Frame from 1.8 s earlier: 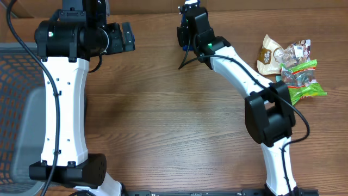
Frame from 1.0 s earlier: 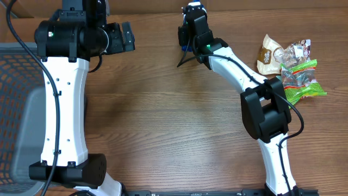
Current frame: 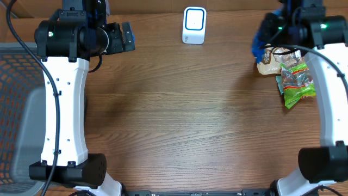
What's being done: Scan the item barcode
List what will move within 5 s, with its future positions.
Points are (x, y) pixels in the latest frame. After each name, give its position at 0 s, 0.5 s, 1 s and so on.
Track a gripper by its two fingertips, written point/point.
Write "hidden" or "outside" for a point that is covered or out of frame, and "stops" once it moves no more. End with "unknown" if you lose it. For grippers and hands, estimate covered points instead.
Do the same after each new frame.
blue Oreo packet: (264, 37) (253, 56) (248, 54) (247, 54) (256, 59) stops
beige and brown snack bag: (283, 56) (281, 56) (281, 55) (285, 56) (293, 56) stops
robot's right gripper: (261, 32)/(262, 33) (266, 47)/(278, 52) (247, 31)/(258, 35) (229, 54)/(242, 58) (241, 41)/(258, 47) (280, 22)/(316, 27) (299, 52)/(340, 61) (287, 78)/(321, 82) (268, 102)/(297, 104) (258, 110)/(285, 109) (258, 110)/(285, 109)

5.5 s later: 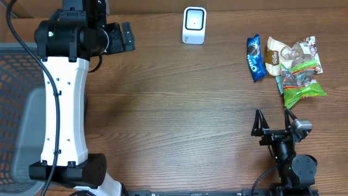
robot's left gripper: (99, 46)/(130, 39) (103, 57)/(133, 50) (96, 97)/(126, 91) (93, 104)/(123, 104) (98, 113)/(128, 115) stops

